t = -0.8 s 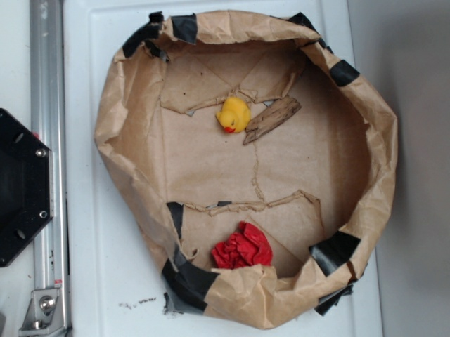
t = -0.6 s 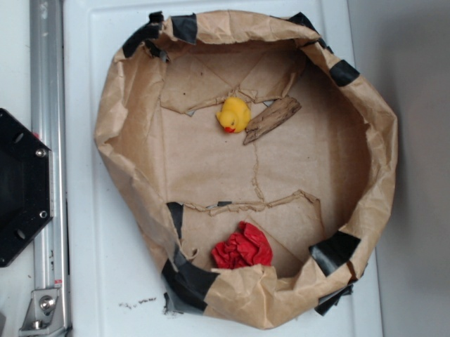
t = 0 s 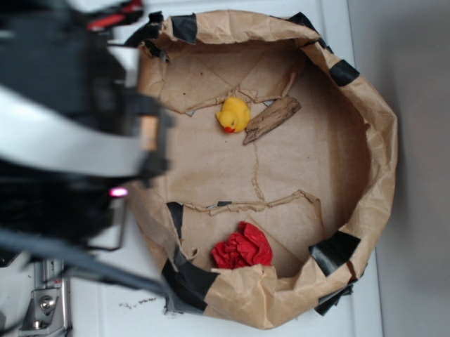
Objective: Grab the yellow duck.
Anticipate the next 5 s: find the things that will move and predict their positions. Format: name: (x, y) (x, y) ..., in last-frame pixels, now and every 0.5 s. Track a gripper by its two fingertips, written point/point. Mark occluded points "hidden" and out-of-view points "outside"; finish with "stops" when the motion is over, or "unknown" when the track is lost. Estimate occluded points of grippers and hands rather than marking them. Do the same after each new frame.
black robot gripper: (74, 137)/(146, 144) (195, 98)/(266, 124) (205, 95)/(269, 119) (204, 103)/(264, 127) (201, 117)/(255, 142) (203, 119)/(256, 145) (207, 121)/(257, 146) (215, 109)/(261, 135) (208, 102)/(252, 129) (208, 102)/(246, 131) (213, 104)/(250, 132)

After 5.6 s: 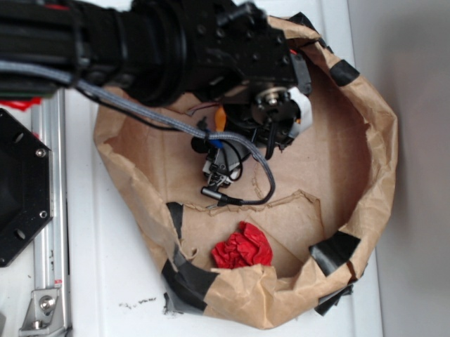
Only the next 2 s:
yellow rubber duck: (231, 117) (227, 117) (226, 116) (248, 115) (262, 115)
black robot gripper: (219, 105)/(255, 132) (218, 108)/(243, 126) (218, 107)/(240, 124) (241, 105)/(267, 122) (255, 104)/(283, 121)

